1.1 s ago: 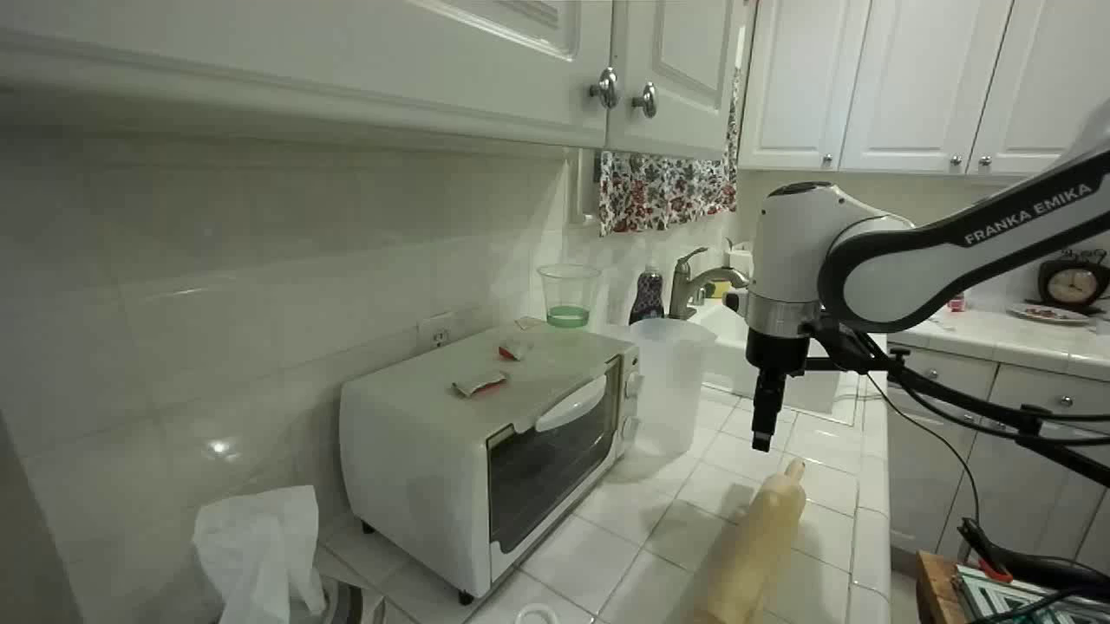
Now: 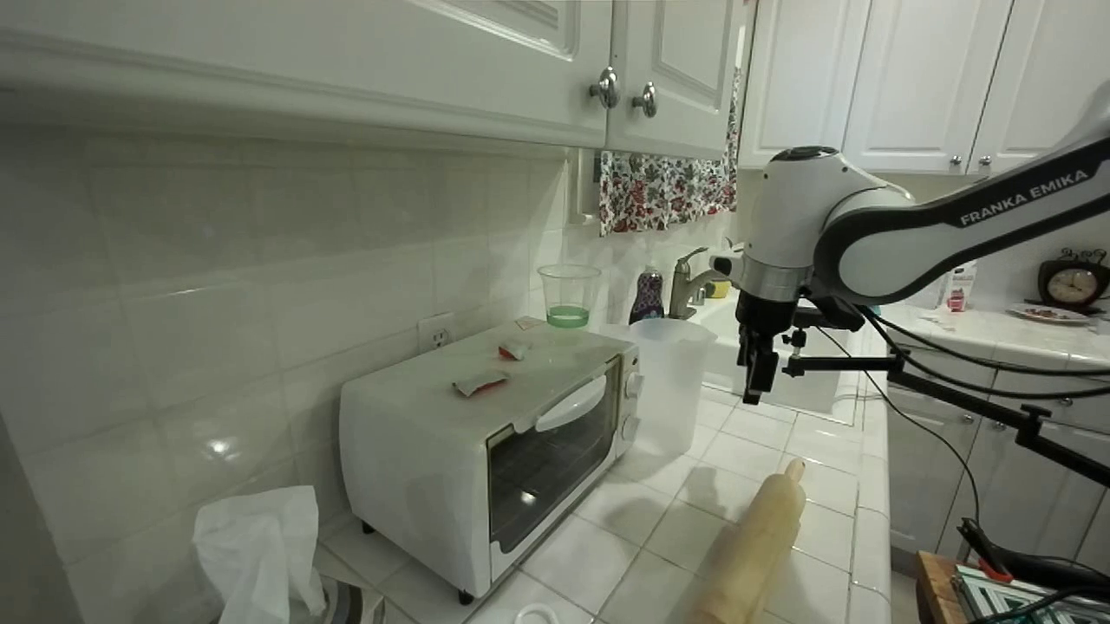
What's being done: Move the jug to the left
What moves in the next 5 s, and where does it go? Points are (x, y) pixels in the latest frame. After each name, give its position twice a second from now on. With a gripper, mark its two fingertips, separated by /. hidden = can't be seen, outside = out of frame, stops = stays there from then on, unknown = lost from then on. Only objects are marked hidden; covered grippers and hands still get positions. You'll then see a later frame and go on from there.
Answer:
translucent plastic jug: (664, 387) (664, 387) (664, 387) (664, 387) (664, 387) (666, 381) (679, 374) (694, 363) (714, 375) (735, 388) (748, 397)
gripper: (742, 366)/(749, 401) (708, 322)/(724, 357) (680, 319)/(704, 356) (670, 345)/(697, 378) (672, 364)/(686, 382) (681, 367)/(682, 369) (701, 363)/(703, 365) (726, 347)/(729, 349) (761, 361)/(764, 362) (791, 372)/(794, 373) (789, 368)/(793, 369)

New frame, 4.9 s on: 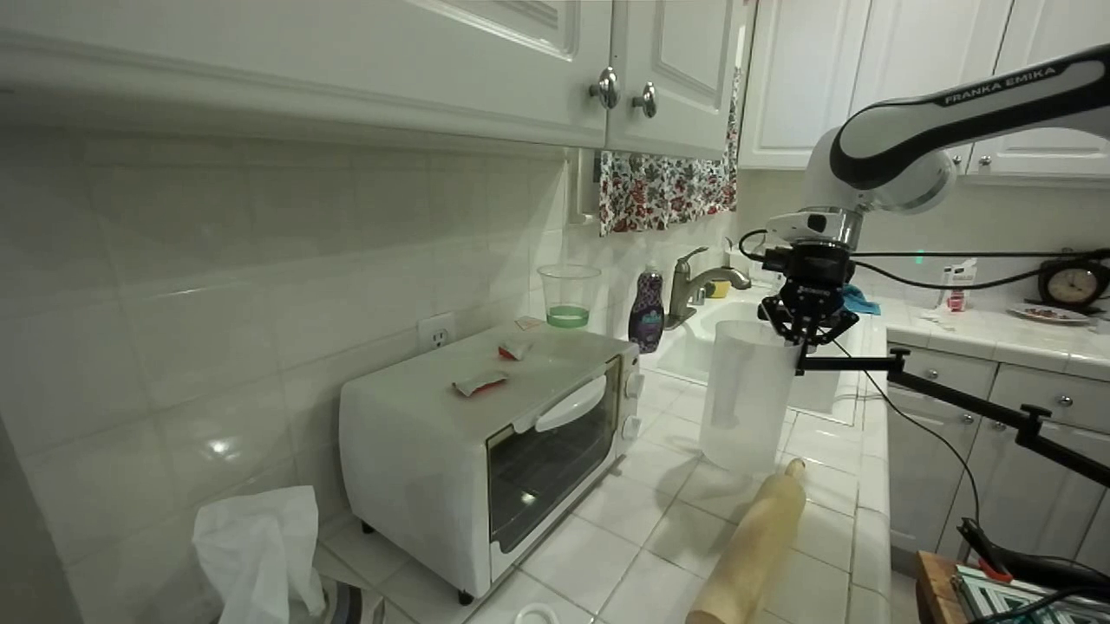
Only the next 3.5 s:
gripper: (793, 369)/(796, 370) (782, 367)/(785, 368) (777, 368)/(780, 369) (773, 370)/(776, 371) (754, 361)/(782, 367) (719, 310)/(771, 330) (717, 288)/(766, 313) (724, 298)/(766, 328)

